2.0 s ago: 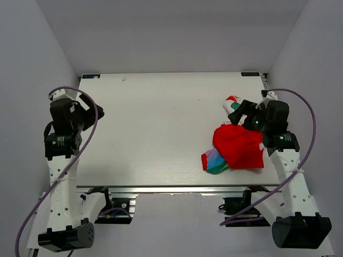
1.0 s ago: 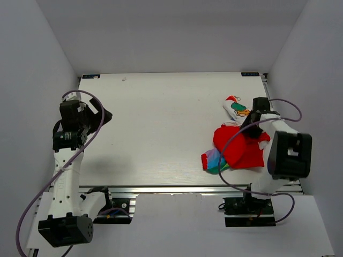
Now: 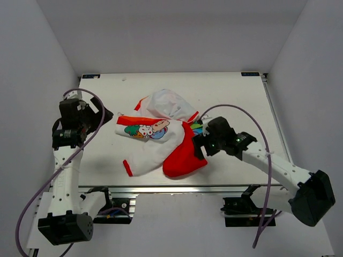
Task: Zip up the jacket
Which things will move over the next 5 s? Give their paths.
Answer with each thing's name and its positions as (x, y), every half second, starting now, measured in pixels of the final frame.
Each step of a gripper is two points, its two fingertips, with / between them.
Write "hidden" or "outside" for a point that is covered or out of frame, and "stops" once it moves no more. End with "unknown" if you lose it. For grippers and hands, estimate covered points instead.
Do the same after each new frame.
red, white and rainbow hooded jacket: (162, 133) (162, 134) (162, 134) (162, 134) (161, 133) (159, 132) (159, 131) (166, 111) (181, 52) (181, 109) (189, 126)
robot's left gripper: (97, 124)/(111, 114) (120, 141)/(133, 132) (124, 143)/(138, 133) (118, 136)/(126, 129) (122, 116)/(122, 116) (116, 114)/(116, 114) (114, 116)/(114, 116) (115, 108)/(115, 108) (111, 31)/(111, 31) (134, 132)/(134, 132) (133, 141)/(148, 136)
robot's right gripper: (194, 154)/(207, 147) (198, 140)/(213, 138) (194, 151)/(209, 149) (189, 165)/(196, 163) (204, 132)/(204, 132) (176, 166)/(190, 158) (177, 161)/(177, 161) (209, 141)/(209, 141) (241, 27)/(241, 27) (241, 111)/(249, 111) (237, 108)/(255, 113)

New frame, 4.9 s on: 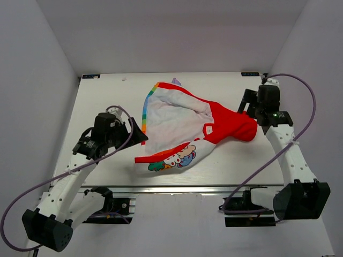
red, white and rainbow hooded jacket: (189, 126) (189, 126) (188, 123) (177, 125) (171, 127) (171, 127) (172, 127) (173, 124) (181, 127) (181, 132) (181, 132)
robot's left gripper: (133, 144)/(147, 138) (153, 104)/(167, 101) (153, 112)/(167, 109) (153, 159)/(168, 157) (146, 140)/(163, 135) (110, 167)/(123, 154) (123, 158)/(123, 158) (129, 136)/(129, 136) (197, 166)/(197, 166) (175, 154)/(192, 159) (164, 155)/(175, 153)
robot's right gripper: (241, 108)/(258, 113) (197, 149)/(211, 148) (199, 140)/(214, 141) (197, 112)/(211, 112) (199, 108)/(215, 107) (205, 133)/(221, 133) (207, 134)/(222, 134) (214, 135)/(230, 137) (225, 139)/(241, 145) (219, 141)/(234, 144) (196, 159)/(210, 156)

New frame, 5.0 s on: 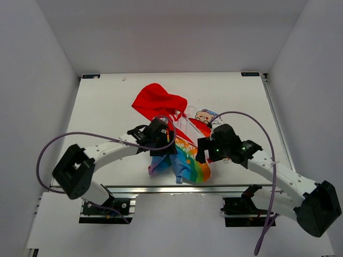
red, white and rainbow hooded jacket: (181, 133) (183, 123) (178, 117) (179, 117) (179, 117) (179, 117) (177, 117) stops
robot's left gripper: (162, 154)/(176, 153) (161, 143)/(164, 142) (142, 125)/(155, 121) (140, 131)/(155, 127) (144, 145)/(158, 141) (152, 144)/(166, 142) (177, 145)/(189, 144) (196, 143)/(199, 142) (202, 140)/(202, 140) (202, 142)/(202, 142) (202, 143)/(202, 143)
robot's right gripper: (196, 158)/(211, 155) (193, 171)/(208, 166) (188, 154)/(203, 150) (198, 147)/(214, 145) (205, 150)/(216, 150) (207, 152)/(207, 152) (201, 143)/(201, 143) (199, 145)/(199, 145) (196, 146)/(201, 145) (197, 150)/(205, 150) (196, 149)/(201, 149)

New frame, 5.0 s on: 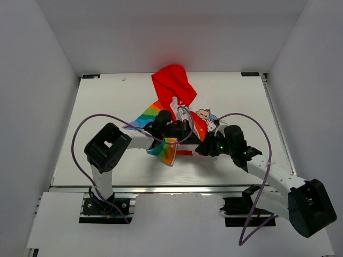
robot's left gripper: (202, 143)/(202, 143) (202, 142)/(202, 142) (201, 141)/(201, 141) (201, 142)/(201, 142) (170, 145)/(185, 145) (159, 156)/(172, 158) (159, 160)/(171, 163) (170, 161)/(172, 162) (171, 161)/(171, 161) (177, 138)/(177, 138) (183, 136)/(183, 136)
robot's right gripper: (196, 149)/(201, 149) (195, 151)/(200, 150) (196, 151)/(199, 151) (198, 151)/(198, 151) (202, 153)/(202, 153) (203, 155)/(203, 155) (204, 154)/(204, 154) (205, 154)/(205, 154) (202, 153)/(202, 153) (193, 147)/(193, 147) (189, 147)/(189, 147)

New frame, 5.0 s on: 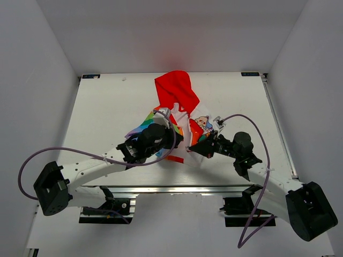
red, white and rainbow hooded jacket: (175, 122) (175, 122) (177, 122) (179, 128) stops
robot's left gripper: (182, 136)/(182, 136) (186, 138)/(186, 138) (189, 140)/(189, 140) (181, 132)/(181, 132) (185, 130)/(185, 130) (189, 132)/(189, 132) stops
robot's right gripper: (189, 147)/(189, 147) (190, 143)/(190, 143) (193, 132)/(193, 132) (195, 138)/(195, 138) (194, 143)/(194, 143) (195, 136)/(195, 136) stops

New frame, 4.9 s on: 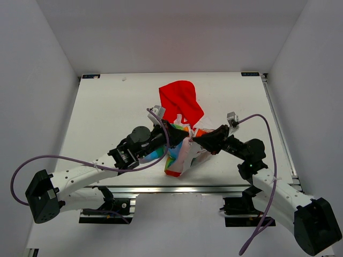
robot's left gripper: (188, 132)/(188, 132) (188, 132)/(188, 132) (188, 133)/(188, 133) (189, 134)/(189, 134) (189, 137)/(189, 137) (189, 140)/(189, 140) (182, 145)/(190, 150) (177, 149)/(188, 156) (171, 143)/(185, 148) (181, 145)/(187, 146) (187, 146)/(188, 146)
robot's right gripper: (193, 137)/(193, 137) (193, 137)/(193, 137) (193, 137)/(193, 137) (193, 136)/(193, 136) (193, 136)/(193, 136) (193, 135)/(193, 135) (191, 140)/(191, 140) (191, 145)/(191, 145) stops

